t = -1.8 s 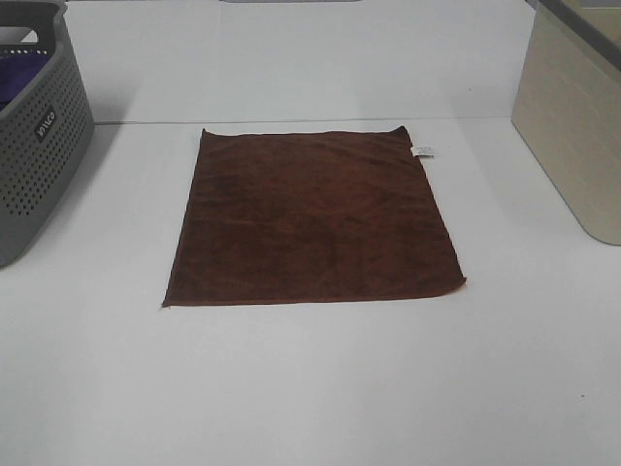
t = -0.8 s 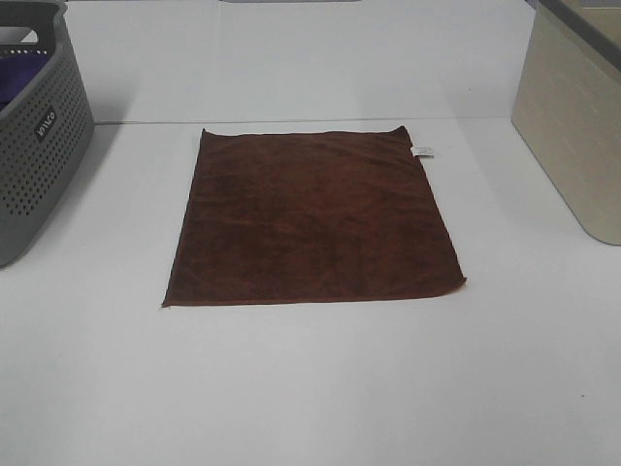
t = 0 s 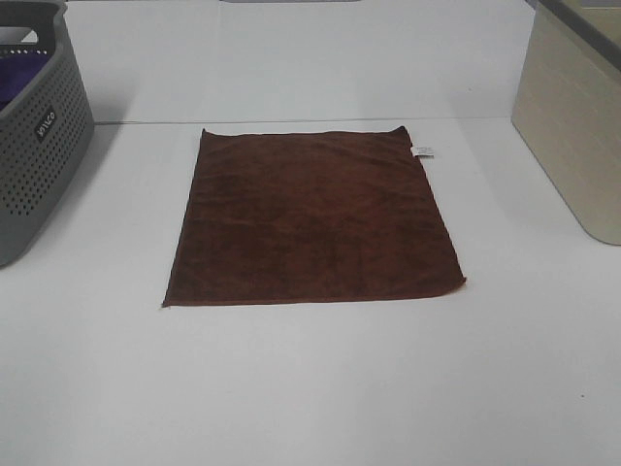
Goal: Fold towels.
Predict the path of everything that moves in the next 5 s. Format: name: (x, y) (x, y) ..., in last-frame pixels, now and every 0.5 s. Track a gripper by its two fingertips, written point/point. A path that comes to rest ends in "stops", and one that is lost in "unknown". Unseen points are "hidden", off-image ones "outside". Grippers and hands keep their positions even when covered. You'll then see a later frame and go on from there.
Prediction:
left gripper: outside outside outside outside outside outside outside outside (141, 241)/(85, 265) (163, 248)/(114, 275) (189, 257)/(146, 287)
right gripper: outside outside outside outside outside outside outside outside (464, 233)/(534, 247) (461, 245)/(521, 266) (457, 259)/(506, 289)

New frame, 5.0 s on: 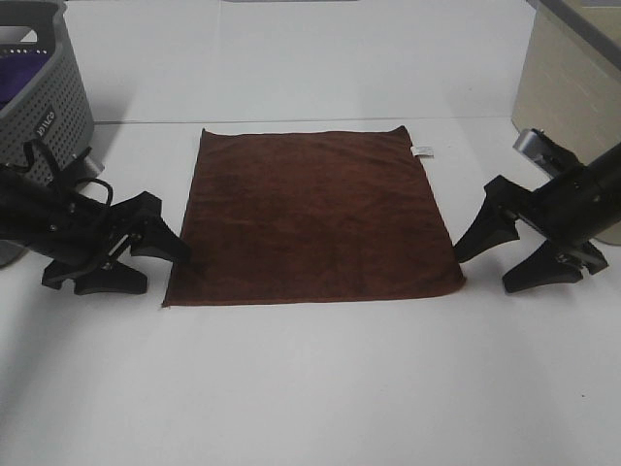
brown towel: (312, 219) (310, 218) (308, 215) (307, 217) (310, 220) (313, 219) (316, 217) (316, 216) (314, 206) (311, 184) (305, 170)
left gripper: (189, 257)/(146, 287) (215, 255)/(177, 283) (205, 261)/(191, 274) (185, 277)/(181, 285) (174, 290)/(166, 299) (198, 287)/(178, 302) (224, 282)/(196, 303) (204, 290)/(198, 298) (197, 259)/(192, 266) (193, 182)/(188, 189) (187, 138)/(182, 144)
right gripper: (457, 259)/(506, 289) (405, 258)/(449, 284) (413, 270)/(428, 283) (427, 287)/(432, 294) (435, 284)/(442, 292) (438, 283)/(444, 291) (439, 284)/(444, 292) (438, 283)/(444, 290) (432, 254)/(439, 261) (417, 177)/(423, 184) (401, 134)/(406, 141)

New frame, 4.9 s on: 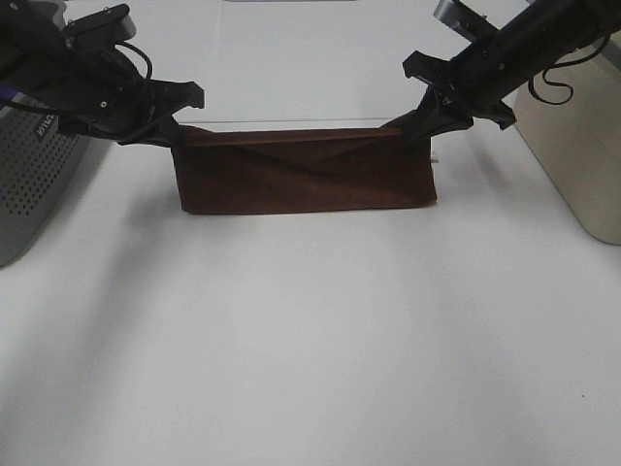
brown towel: (306, 171) (304, 169) (304, 166) (305, 172) (306, 174) (306, 174) (307, 174) (296, 171) (276, 167) (291, 170) (306, 173)
left gripper: (184, 139)/(180, 146) (195, 135)/(190, 141) (197, 130)/(192, 136) (210, 143)/(170, 152) (188, 152)/(134, 171) (208, 163)/(163, 185) (222, 166)/(195, 183) (209, 156)/(204, 161) (213, 112)/(204, 119) (268, 108)/(244, 123) (323, 104)/(285, 127)
right gripper: (403, 135)/(408, 142) (395, 131)/(400, 138) (395, 126)/(401, 133) (385, 129)/(423, 142) (396, 145)/(442, 161) (399, 150)/(446, 166) (400, 152)/(447, 168) (404, 156)/(451, 170) (405, 161)/(454, 174) (403, 161)/(451, 174) (401, 160)/(448, 175)

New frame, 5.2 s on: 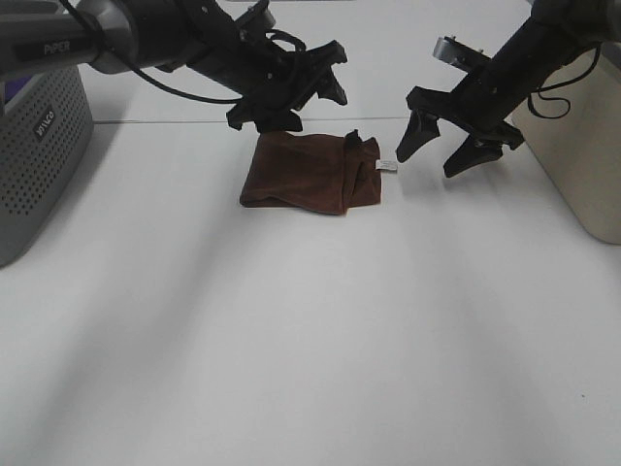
brown towel: (312, 174) (312, 173) (312, 173) (324, 172) (333, 172) stops
left gripper: (345, 102)/(301, 128) (300, 105)/(253, 125) (260, 109)/(212, 122) (259, 114)/(211, 128) (245, 89)/(194, 99) (186, 22)/(123, 27) outside outside outside outside outside
right gripper: (400, 160)/(447, 175) (344, 139)/(383, 162) (294, 125)/(326, 155) (326, 144)/(357, 173) (362, 122)/(402, 144) (400, 84)/(458, 94) (470, 81)/(540, 83) (553, 249)/(587, 259) (613, 373)/(619, 388) outside outside

